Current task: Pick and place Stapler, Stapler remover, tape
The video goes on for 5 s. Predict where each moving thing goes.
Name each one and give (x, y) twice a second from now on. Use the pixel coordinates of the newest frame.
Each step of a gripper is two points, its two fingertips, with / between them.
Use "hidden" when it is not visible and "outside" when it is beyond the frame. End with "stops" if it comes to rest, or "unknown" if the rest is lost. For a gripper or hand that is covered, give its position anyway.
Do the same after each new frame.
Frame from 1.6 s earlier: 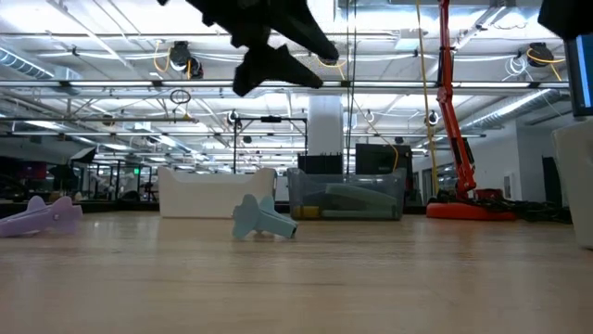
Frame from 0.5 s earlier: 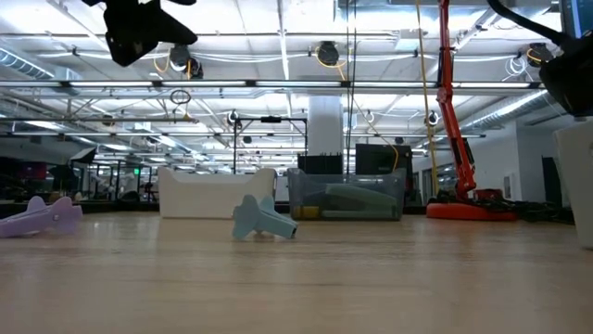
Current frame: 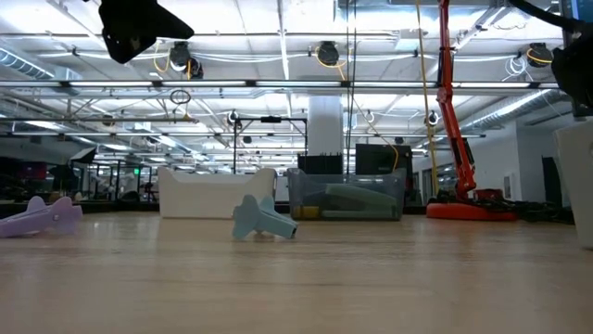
robot's left gripper: (192, 29)/outside (192, 28)/outside (192, 30)/outside (84, 140)/(106, 124) (60, 155)/(88, 142) (44, 156)/(78, 143) (29, 156)/(69, 144) (21, 175)/(62, 166) (11, 187)/(51, 183) outside/(41, 202) (12, 215)/(34, 211)
robot's right gripper: outside outside outside outside outside/(418, 1) (465, 31)/(459, 40) (494, 75)/(487, 84) (498, 57)/(490, 66) stops

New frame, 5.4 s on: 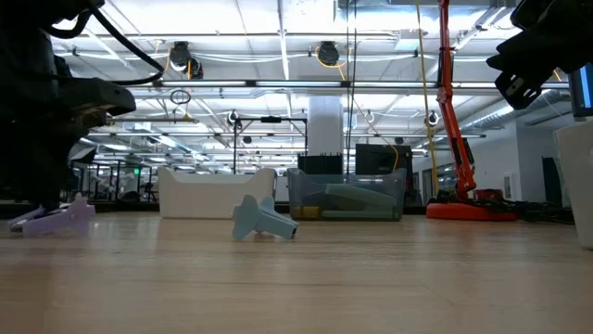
purple staple remover: (55, 217) (123, 165) (192, 112) (235, 109) (244, 153) (244, 180) hidden hidden hidden hidden hidden
robot's left gripper: (40, 210)/(42, 209) (52, 203)/(52, 203) (167, 108)/(167, 108) (228, 101)/(228, 101) (239, 150)/(239, 150) (247, 181)/(247, 181) (248, 196)/(248, 196) (249, 195)/(253, 194) (254, 156)/(265, 150) (284, 119)/(285, 111) (285, 147)/(281, 141)

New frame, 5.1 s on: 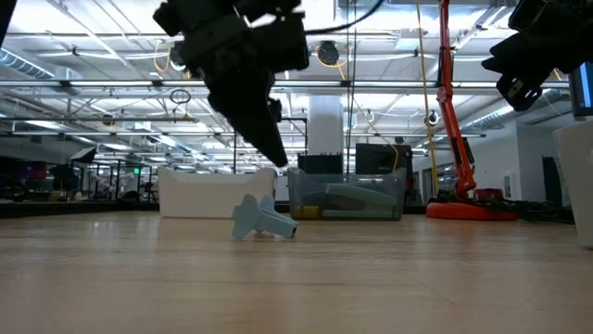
light blue staple remover: (262, 219) (259, 219) (257, 219) (265, 219) (271, 219) (277, 113) (225, 87) hidden hidden hidden hidden
robot's left gripper: (285, 159)/(282, 152) (277, 199)/(273, 196) (270, 213)/(266, 210) (267, 210)/(267, 210) (268, 208)/(268, 207) (278, 117)/(278, 117) (225, 80)/(226, 80) (232, 123)/(233, 123) (226, 162)/(226, 162) (226, 185)/(226, 185) (228, 188)/(228, 188)

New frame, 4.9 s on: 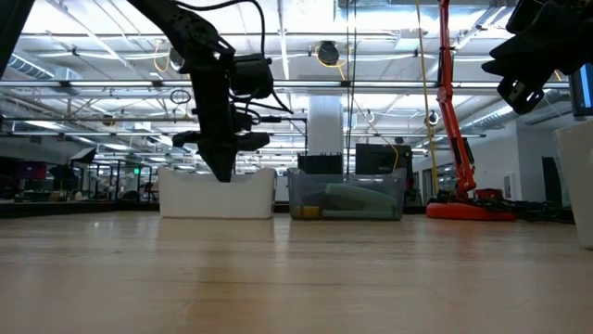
robot's left gripper: (226, 187)/(226, 187) (228, 193)/(228, 193) (223, 192)/(232, 193) (228, 108)/(236, 101) (210, 35)/(215, 21) (192, 67)/(194, 50) (152, 85)/(151, 70) (123, 73)/(118, 58) (130, 112)/(126, 99) (132, 106)/(127, 93) (132, 104)/(127, 91)
robot's right gripper: (491, 61)/(485, 71) (491, 61)/(485, 71) (491, 61)/(485, 71) (491, 61)/(485, 71) (491, 61)/(485, 71) (491, 61)/(485, 71) (491, 61)/(485, 70) (492, 60)/(485, 69) (490, 22)/(481, 32) (490, 57)/(484, 65) (498, 80)/(489, 88)

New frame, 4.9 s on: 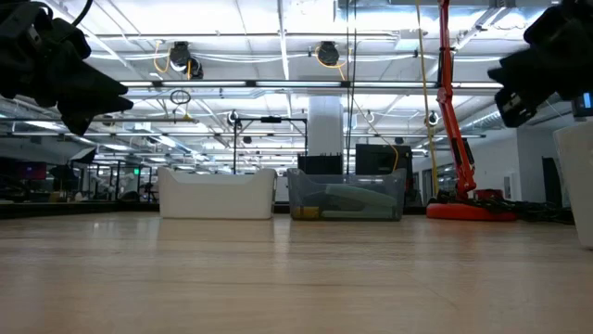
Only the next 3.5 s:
robot's left gripper: (132, 104)/(127, 91) (133, 106)/(128, 94) (123, 70)/(107, 54) (124, 76)/(110, 58) stops
robot's right gripper: (500, 72)/(491, 81) (498, 85)/(489, 93) stops

